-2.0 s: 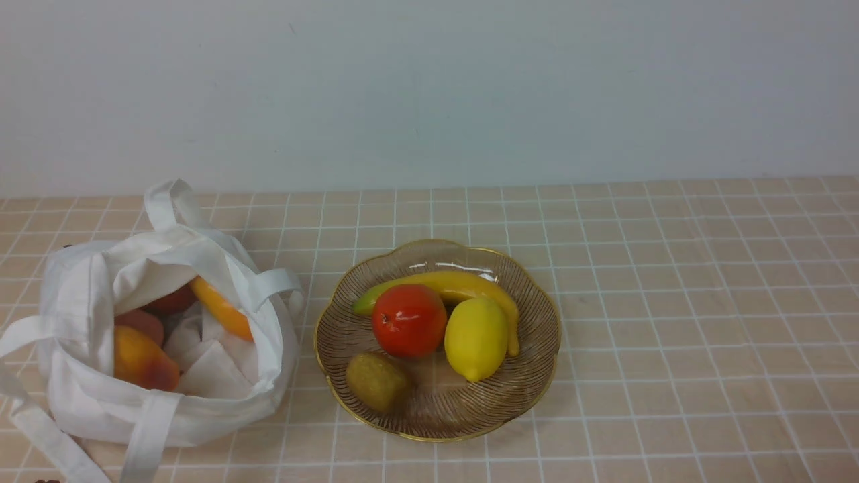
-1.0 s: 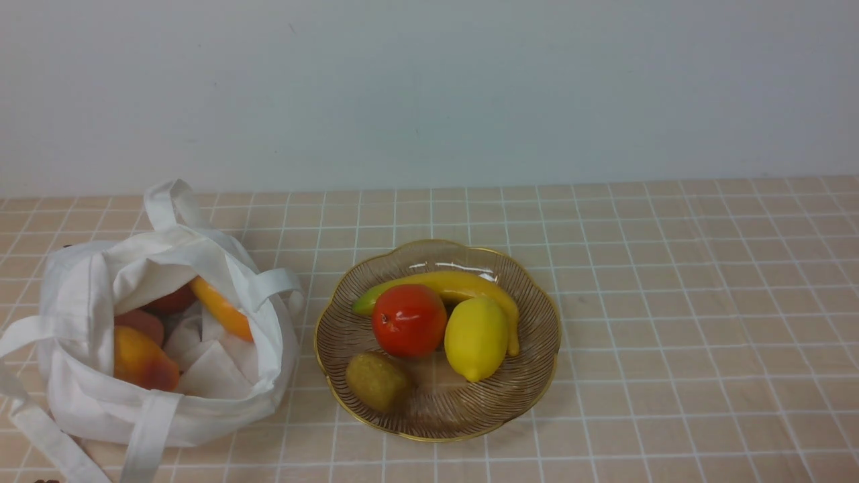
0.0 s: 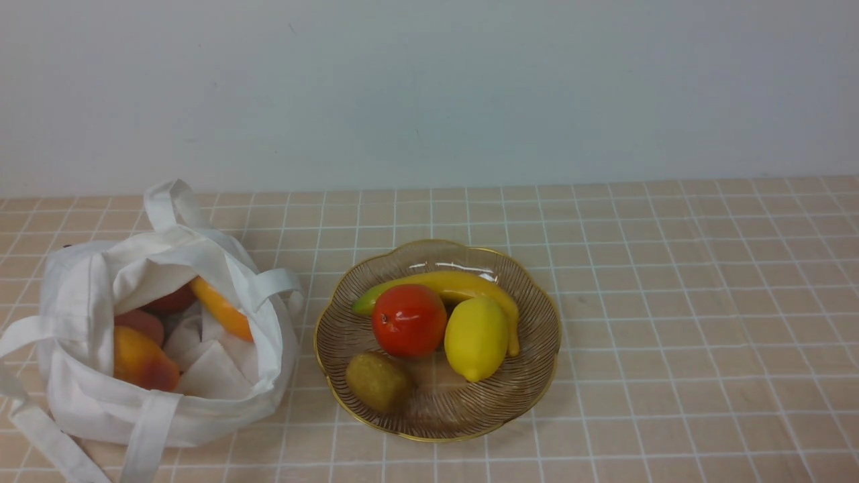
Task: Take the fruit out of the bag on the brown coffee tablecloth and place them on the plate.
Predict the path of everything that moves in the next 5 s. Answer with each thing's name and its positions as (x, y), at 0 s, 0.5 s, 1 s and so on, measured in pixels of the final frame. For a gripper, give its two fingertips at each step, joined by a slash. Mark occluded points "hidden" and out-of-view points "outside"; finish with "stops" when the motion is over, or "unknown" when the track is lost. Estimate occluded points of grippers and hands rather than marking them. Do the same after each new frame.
orange-red pear: (133, 360) (133, 360) (133, 360) (129, 361) (108, 368) (95, 373) (93, 374) (105, 372) (105, 376) (75, 372) (76, 377)
white cloth bag: (164, 335) (164, 335) (164, 335) (160, 336) (143, 342) (132, 345) (128, 347) (132, 349) (132, 349) (122, 349) (119, 349)
gold-rimmed glass plate: (438, 339) (438, 339) (438, 339) (437, 340) (436, 340) (433, 341) (429, 341) (429, 341) (429, 341) (417, 341) (416, 341)
yellow lemon: (476, 338) (476, 338) (476, 338) (476, 338) (475, 338) (472, 339) (468, 339) (468, 339) (468, 339) (455, 339) (456, 338)
red tomato: (408, 321) (408, 321) (408, 321) (408, 321) (407, 321) (405, 321) (401, 321) (401, 321) (401, 321) (389, 321) (388, 321)
brown kiwi: (378, 382) (378, 382) (378, 382) (378, 382) (377, 382) (373, 382) (369, 382) (369, 382) (369, 382) (357, 382) (356, 382)
yellow banana: (447, 295) (447, 295) (447, 295) (447, 295) (445, 295) (442, 295) (439, 295) (439, 295) (439, 295) (428, 295) (427, 295)
brown checked tablecloth: (438, 334) (438, 334) (438, 334) (437, 334) (436, 334) (433, 334) (431, 334) (431, 334) (431, 334) (420, 334) (419, 334)
robot's left gripper: outside (109, 457)/(109, 457) (119, 407)/(119, 407) (144, 342)/(186, 341) (22, 337)/(104, 342) (39, 371)/(117, 375) (45, 365)/(108, 367) (101, 305)/(103, 305) (96, 361)/(120, 361) (24, 345)/(109, 351) (26, 362)/(108, 371)

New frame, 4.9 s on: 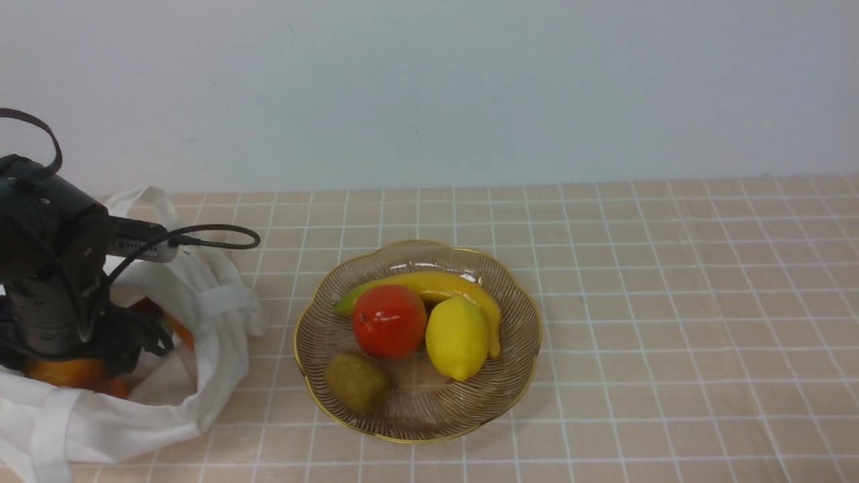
orange-red pear: (77, 377) (74, 376) (113, 345) (243, 323) (373, 302) (392, 343) (421, 385) (428, 390) stops
robot's left gripper: (24, 359)/(108, 367) (31, 362)/(105, 370) (70, 320)/(143, 320) (78, 251)/(159, 248) (335, 272)/(397, 275) (362, 319)/(420, 319) (362, 282)/(435, 282) (314, 142)/(318, 143) (173, 281)/(173, 281) (170, 398)/(170, 398) (168, 441)/(168, 441)

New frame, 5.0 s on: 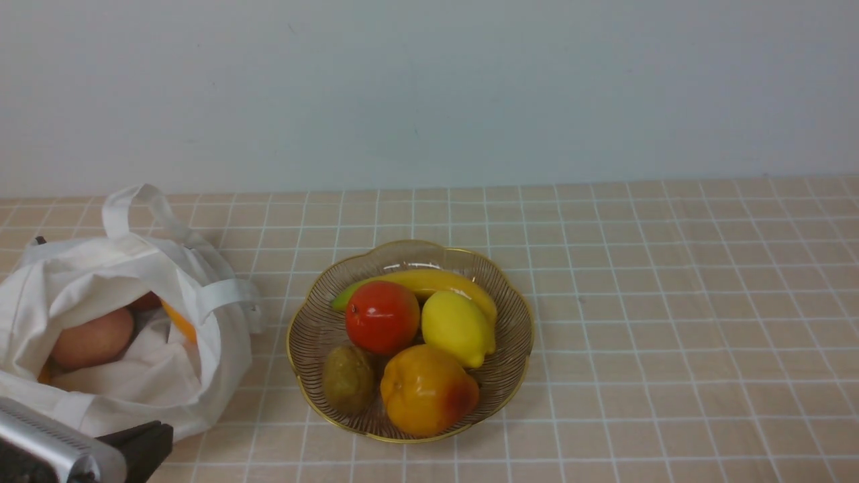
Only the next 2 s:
robot's left gripper: (168, 441)/(168, 441) (41, 478)/(41, 478) outside stops

